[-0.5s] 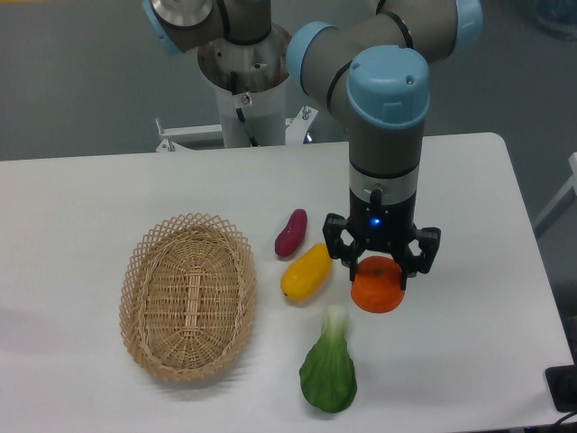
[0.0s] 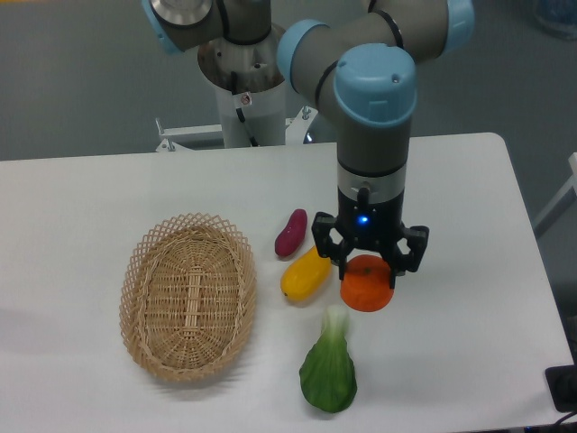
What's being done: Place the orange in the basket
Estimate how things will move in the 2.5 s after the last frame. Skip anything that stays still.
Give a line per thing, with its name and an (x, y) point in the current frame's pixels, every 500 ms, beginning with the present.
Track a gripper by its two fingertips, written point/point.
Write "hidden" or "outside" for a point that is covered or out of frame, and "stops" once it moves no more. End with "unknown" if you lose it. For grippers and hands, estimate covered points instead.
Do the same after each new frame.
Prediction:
orange: (367, 283) (287, 289) (218, 293) (193, 295) (194, 299) (199, 306)
gripper: (390, 285)/(351, 277) (316, 290)/(277, 284) (229, 293)/(195, 286) (209, 295)/(178, 287) (211, 298)/(174, 287) (220, 297)/(174, 285)

